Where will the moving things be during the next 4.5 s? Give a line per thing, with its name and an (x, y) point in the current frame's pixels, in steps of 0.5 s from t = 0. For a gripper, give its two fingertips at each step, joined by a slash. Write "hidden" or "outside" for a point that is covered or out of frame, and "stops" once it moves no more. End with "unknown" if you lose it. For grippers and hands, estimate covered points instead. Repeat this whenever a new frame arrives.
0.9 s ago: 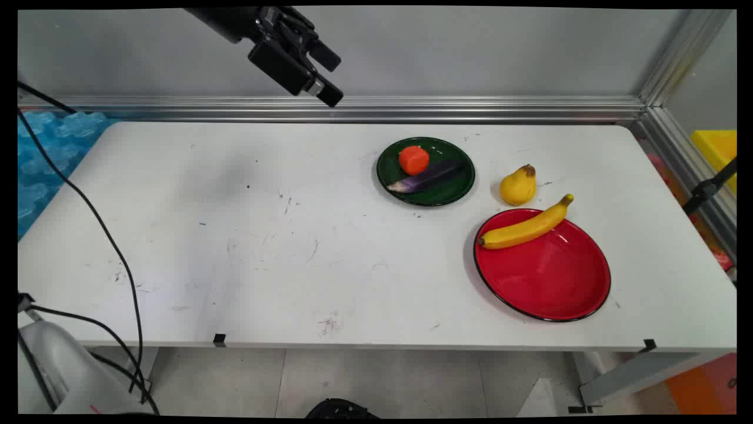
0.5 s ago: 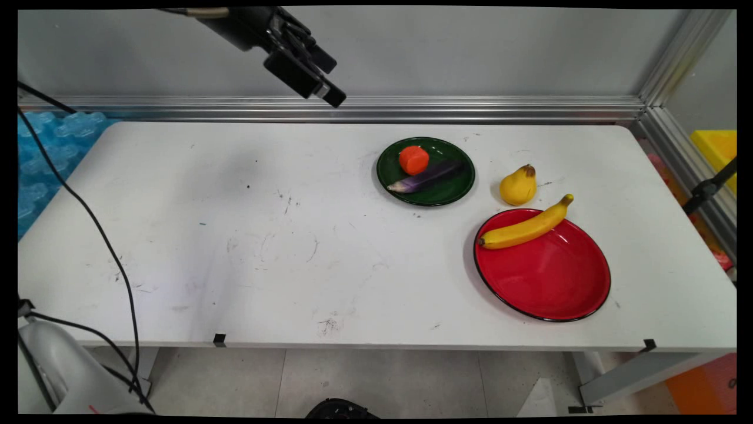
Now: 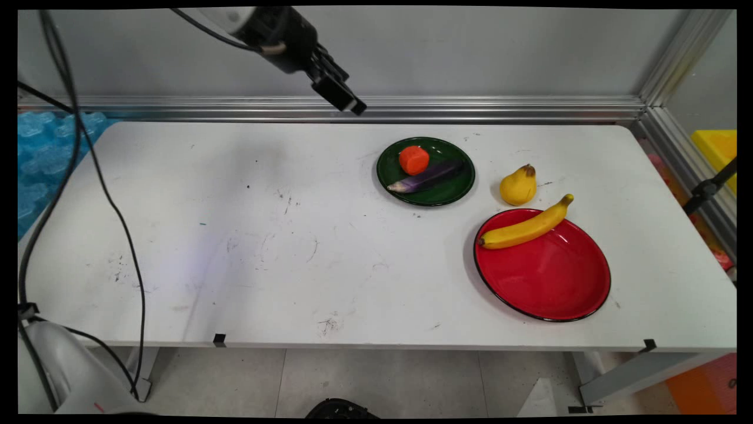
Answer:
orange fruit: (413, 160) (413, 160) (413, 160) (413, 160) (413, 160) (411, 157) (407, 146) (415, 152) (428, 175) (435, 208)
black robot gripper: (361, 111)/(348, 85) (382, 128)/(371, 124) (399, 146)/(394, 140) (411, 158)/(406, 147) (419, 165)/(414, 151) (418, 165)/(415, 150) (412, 157)/(411, 140) (413, 165)/(420, 143) (422, 189)/(434, 166) (431, 223)/(443, 199)

